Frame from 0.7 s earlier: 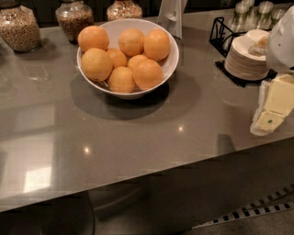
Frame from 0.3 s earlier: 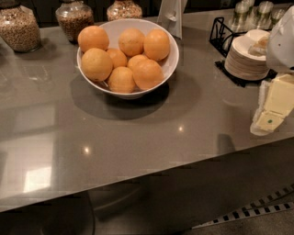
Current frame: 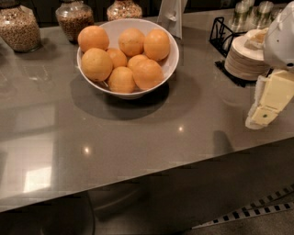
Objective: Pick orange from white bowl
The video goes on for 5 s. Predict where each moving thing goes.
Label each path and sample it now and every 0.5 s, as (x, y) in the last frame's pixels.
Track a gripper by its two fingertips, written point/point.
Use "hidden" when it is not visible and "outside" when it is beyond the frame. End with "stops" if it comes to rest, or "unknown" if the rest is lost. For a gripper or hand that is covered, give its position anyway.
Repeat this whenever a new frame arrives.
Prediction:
robot gripper: (251, 126)/(246, 45) (229, 98)/(227, 20) (216, 80)/(215, 8) (208, 68)/(207, 2) (200, 58)/(198, 0) (192, 51)/(189, 0) (180, 39)/(171, 7) (175, 43)/(165, 10) (171, 46)/(160, 14) (167, 50)/(155, 18) (164, 53)/(151, 22)

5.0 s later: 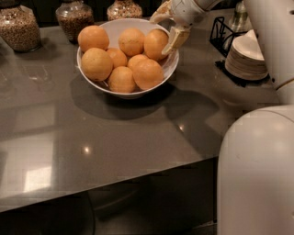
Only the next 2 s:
robot gripper: (164, 53)/(151, 22) (162, 56)/(149, 25) (161, 58)/(148, 28) (161, 59)/(147, 30) (161, 60)/(147, 32)

